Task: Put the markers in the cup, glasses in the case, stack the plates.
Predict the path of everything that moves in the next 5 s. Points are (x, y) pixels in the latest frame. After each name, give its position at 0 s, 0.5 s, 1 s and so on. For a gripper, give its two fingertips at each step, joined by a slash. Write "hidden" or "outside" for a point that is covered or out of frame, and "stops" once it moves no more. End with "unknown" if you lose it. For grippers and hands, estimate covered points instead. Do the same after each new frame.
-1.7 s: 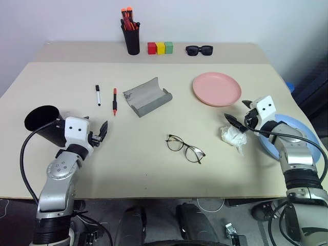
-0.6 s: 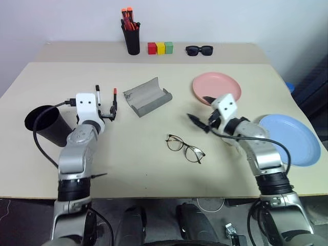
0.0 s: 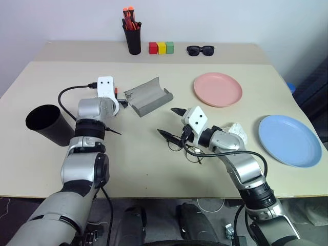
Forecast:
red and black marker: (116, 101) (76, 79) (35, 58) (16, 61) (39, 86) (52, 100) hidden (62, 119) stops
white marker with black cap: hidden hidden hidden (103, 94) (102, 94) (103, 94) (102, 94) (105, 93) (112, 92) (114, 92) (112, 86)
left gripper: (107, 103)/(117, 104) (71, 83)/(79, 83) (34, 64)/(40, 63) (14, 67)/(22, 65) (16, 87)/(37, 83) (22, 80)/(54, 75) (49, 68)/(80, 66) (85, 95)/(103, 94) (93, 96)/(107, 95) (102, 95)/(113, 93) (109, 93)/(115, 92)
right gripper: (157, 129)/(170, 109) (152, 128)/(166, 108) (148, 127)/(162, 108) (145, 128)/(158, 109) (143, 130)/(156, 111) (142, 132)/(155, 112) (142, 130)/(155, 111) (143, 128)/(157, 110) stops

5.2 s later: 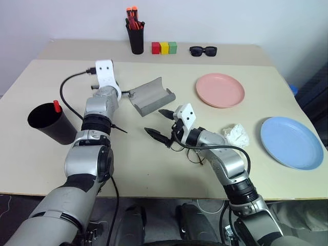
white marker with black cap: (111, 80) (31, 30) (22, 71) (29, 92) (42, 101) (51, 118) (52, 122) stops
gray glasses case: (151, 97) (151, 97) (151, 97) (151, 97) (151, 97) (151, 97) (151, 97) (150, 97) (151, 98) (151, 112) (151, 121)
left gripper: (109, 88)/(114, 88) (39, 49)/(45, 47) (28, 88)/(34, 86) (35, 108)/(40, 106) (34, 111)/(46, 108) (30, 106)/(48, 102) (97, 92)/(118, 96) (136, 98)/(153, 107) (150, 105)/(155, 109) (146, 120)/(148, 124) (142, 131)/(145, 134)
right gripper: (144, 128)/(158, 110) (147, 129)/(161, 112) (142, 133)/(155, 114) (141, 135)/(154, 116) (141, 136)/(154, 117) (141, 135)/(154, 116) (157, 123)/(170, 104) (179, 133)/(191, 113) (183, 138)/(195, 118) (183, 138)/(195, 118) (186, 144)/(196, 123)

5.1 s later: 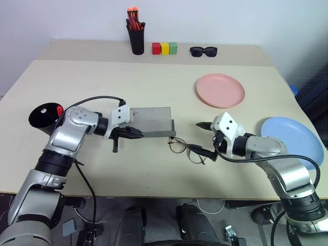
gray glasses case: (151, 122) (151, 122) (151, 121) (151, 121) (149, 122) (148, 123) (148, 124) (150, 123) (150, 123) (151, 124) (152, 133)
round-framed eyeglasses: (188, 150) (188, 150) (188, 150) (191, 147) (186, 128) (162, 119) (150, 126) (152, 126) (152, 126) (152, 126) hidden
left gripper: (141, 132)/(144, 136) (145, 116)/(148, 126) (150, 144)/(152, 155) (144, 149)/(148, 160) (134, 144)/(140, 153) (124, 143)/(131, 151) (117, 144)/(125, 151) (125, 121)/(127, 122) (135, 83)/(138, 85) (142, 100)/(144, 102) (139, 122)/(142, 126)
right gripper: (186, 145)/(196, 124) (183, 149)/(192, 127) (183, 152)/(194, 131) (189, 145)/(192, 139) (186, 124)/(187, 122) (163, 116)/(165, 112) (151, 124)/(153, 119) (155, 120)/(160, 95) (181, 142)/(187, 119) (186, 143)/(196, 122) (188, 135)/(198, 115)

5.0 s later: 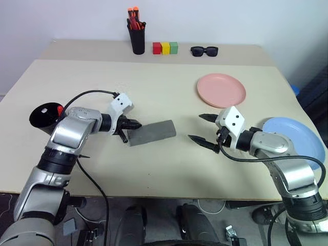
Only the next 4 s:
pink plate: (221, 91) (220, 90) (223, 85) (255, 78) (294, 133) (290, 139) (293, 140) stops
crumpled white tissue: (237, 137) (236, 137) (236, 137) (237, 138) (233, 136) (234, 136) (241, 134) (268, 126) (280, 140)
left gripper: (139, 122)/(142, 126) (148, 113)/(150, 115) (148, 120)/(151, 122) (155, 122)/(158, 125) (163, 122)/(166, 125) (164, 124)/(166, 126) (163, 126)/(165, 128) (164, 131)/(166, 133) (163, 130)/(166, 132)
right gripper: (188, 135)/(198, 115) (213, 108)/(219, 100) (221, 108)/(222, 103) (254, 104)/(256, 99) (291, 153)/(294, 146) (253, 143)/(266, 123) (227, 142)/(242, 126) (260, 131)/(270, 120) (269, 133)/(283, 123)

